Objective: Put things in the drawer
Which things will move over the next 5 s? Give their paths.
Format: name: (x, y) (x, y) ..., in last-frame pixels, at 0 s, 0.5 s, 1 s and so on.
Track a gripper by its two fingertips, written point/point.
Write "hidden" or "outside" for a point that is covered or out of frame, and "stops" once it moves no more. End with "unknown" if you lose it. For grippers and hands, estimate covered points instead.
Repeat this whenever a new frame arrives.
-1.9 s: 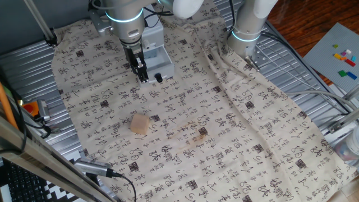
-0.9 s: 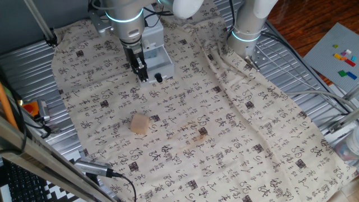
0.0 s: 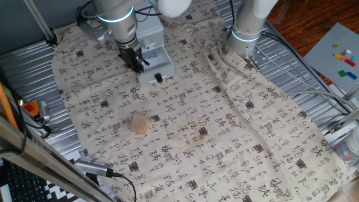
gripper: (140, 75)/(138, 74) (139, 74)/(139, 74) (139, 74)/(139, 74) (139, 74)/(139, 74) (139, 74)/(139, 74) (138, 76)/(138, 76) (136, 102)/(130, 100) (140, 121)/(127, 117) (145, 124)/(131, 120) stops

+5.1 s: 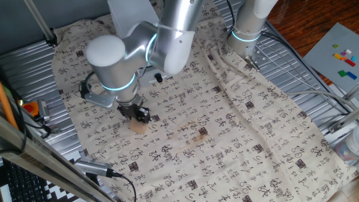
wooden block: (139, 123) (137, 104) (139, 80) (146, 60) (147, 58) (147, 59) stops
gripper: (145, 122)/(132, 118) (142, 101)/(129, 98) (144, 75)/(131, 72) (154, 55)/(141, 51) (152, 56)/(141, 50) (152, 57)/(143, 49) (151, 58)/(142, 50) (149, 60)/(140, 53) (150, 61)/(141, 55) stops

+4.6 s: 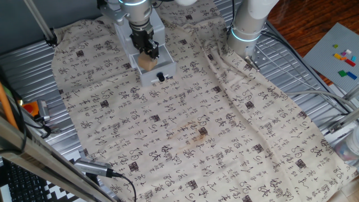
gripper: (153, 60)/(143, 53) (153, 60)/(142, 55) (153, 60)/(142, 55) (153, 61)/(141, 56) (155, 64)/(144, 59) (156, 76)/(152, 74) (157, 79)/(157, 79) (158, 78)/(158, 78) (157, 71)/(157, 71) (158, 66)/(158, 66) (157, 62)/(157, 62)

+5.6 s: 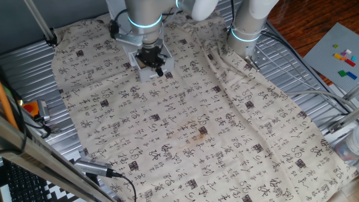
white drawer with black knob: (152, 62) (152, 62) (151, 60) (149, 57) (149, 56) (149, 56) (149, 56) (149, 56) (148, 54) (146, 51) (146, 49)
gripper: (153, 70)/(153, 70) (152, 73)/(152, 73) (152, 69)/(152, 69) (152, 63)/(152, 63) (152, 61)/(152, 61) (154, 65)/(154, 65) (157, 71)/(157, 71) (157, 71)/(157, 71) (157, 67)/(157, 67) (155, 63)/(155, 63) (155, 62)/(155, 62)

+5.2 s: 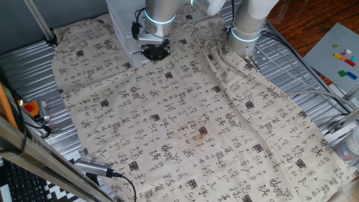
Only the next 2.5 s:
gripper: (154, 63)/(154, 63) (154, 61)/(154, 61) (153, 60)/(153, 60) (154, 61)/(154, 61) (157, 64)/(157, 64) (162, 66)/(162, 66)

